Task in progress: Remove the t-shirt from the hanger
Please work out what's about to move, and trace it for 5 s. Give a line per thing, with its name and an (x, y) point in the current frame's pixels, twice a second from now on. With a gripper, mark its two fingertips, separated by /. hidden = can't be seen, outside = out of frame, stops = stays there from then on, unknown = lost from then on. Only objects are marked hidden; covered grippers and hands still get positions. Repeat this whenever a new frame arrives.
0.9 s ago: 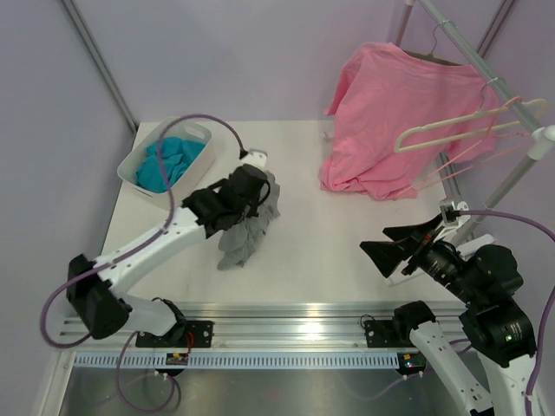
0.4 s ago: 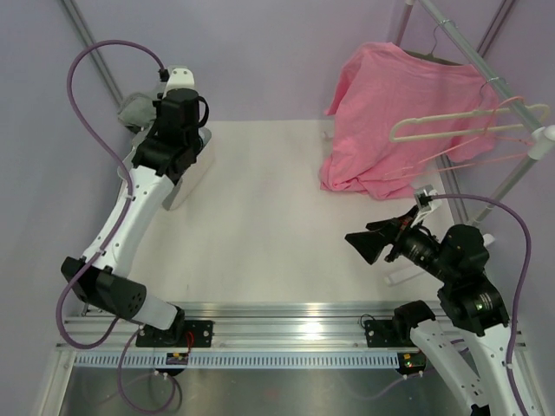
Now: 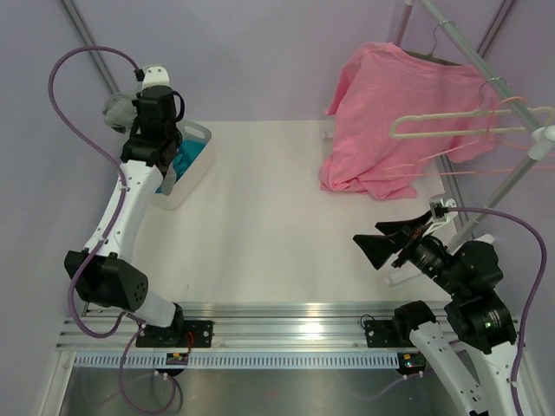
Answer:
grey t-shirt: (146, 140) (152, 147) (159, 153) (165, 158) stops
robot's left gripper: (147, 118)/(150, 118) (161, 118)/(164, 118) (164, 129)/(166, 128) (140, 144)/(165, 138) (129, 125)/(152, 117) (137, 144)/(147, 140) (156, 147)/(158, 147) (180, 148)/(184, 148) (151, 136)/(177, 130) (140, 145)/(158, 138) (158, 150)/(158, 150)

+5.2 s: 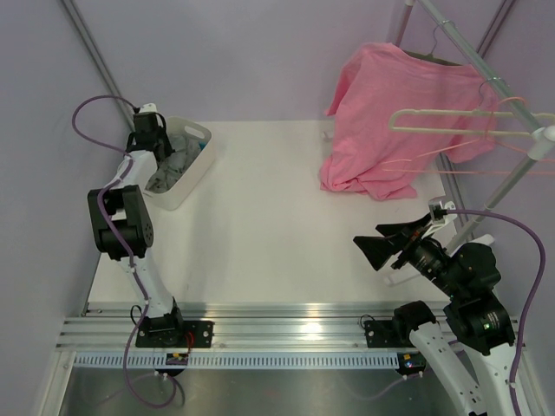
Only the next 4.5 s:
robot's left gripper: (165, 150)/(165, 149) (175, 147)/(177, 147) (174, 150)/(189, 149) (162, 139)/(187, 134) (160, 122)/(160, 122) (164, 131)/(164, 131) (178, 139)/(179, 138) (184, 147)/(198, 144) (153, 116)/(181, 108) (217, 166)/(247, 169)
robot's right gripper: (356, 236)/(377, 225) (355, 238)/(376, 226) (355, 238)/(375, 226) (354, 239)/(374, 227) (353, 238)/(372, 226) (354, 239)/(374, 226) (354, 238)/(374, 226) (353, 238)/(373, 226) (349, 233)/(370, 224) (354, 210)/(381, 213)

